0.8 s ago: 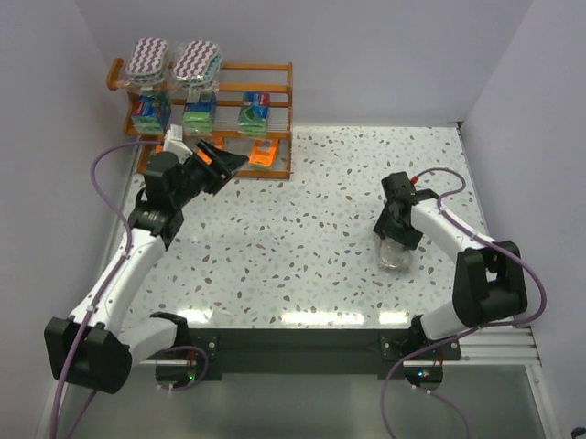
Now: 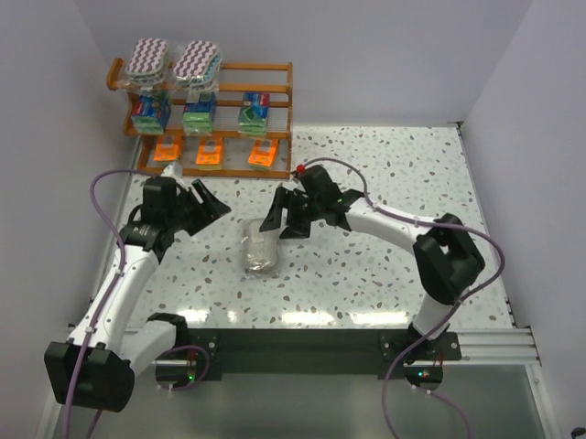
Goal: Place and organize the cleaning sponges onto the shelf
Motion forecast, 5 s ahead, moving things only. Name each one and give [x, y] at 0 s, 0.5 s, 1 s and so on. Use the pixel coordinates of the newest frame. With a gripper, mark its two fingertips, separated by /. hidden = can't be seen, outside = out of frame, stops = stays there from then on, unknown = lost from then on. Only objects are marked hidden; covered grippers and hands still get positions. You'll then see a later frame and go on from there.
silver sponge pack in clear plastic: [260, 247] [260, 247] [263, 245] [260, 239] [260, 234] [261, 233] [262, 232] [267, 212] [272, 189] [276, 152] [247, 39]
robot's left gripper: [213, 219]/[229, 208] [224, 241]/[224, 241] [249, 240]/[249, 240] [251, 207]/[255, 205] [233, 230]/[245, 223] [231, 241]/[244, 234] [227, 237]/[242, 228] [244, 228]/[247, 227] [247, 224]/[247, 224] [248, 155]/[248, 155] [219, 59]/[219, 59]
robot's right gripper: [261, 229]/[280, 236] [301, 237]/[301, 237] [293, 264]/[293, 264] [278, 261]/[278, 261] [268, 247]/[269, 247] [280, 244]/[291, 243] [288, 245]/[301, 244] [290, 245]/[302, 244] [310, 218]/[320, 220] [329, 200]/[339, 203] [331, 200]/[340, 203]

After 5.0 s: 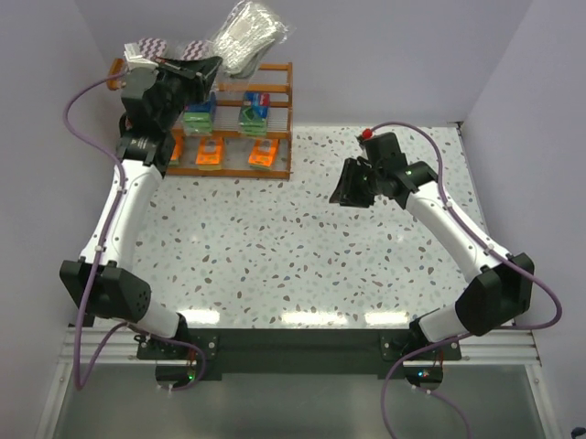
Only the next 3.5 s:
silver sponge pack in clear plastic: [247, 38] [259, 38] [254, 45] [259, 53] [257, 62] stops
robot's left gripper: [219, 59]/[219, 59] [241, 58]/[241, 58] [241, 63]/[241, 63] [246, 70]/[246, 70] [246, 79]/[244, 61] [238, 96]/[239, 60] [218, 111]/[241, 92] [194, 167]/[223, 154]
robot's right gripper: [331, 200]/[340, 203] [331, 204]/[340, 206] [332, 207]/[341, 209] [333, 208]/[342, 210] [333, 208]/[343, 210] [333, 208]/[345, 211] [332, 203]/[361, 209] [346, 211]/[375, 213]

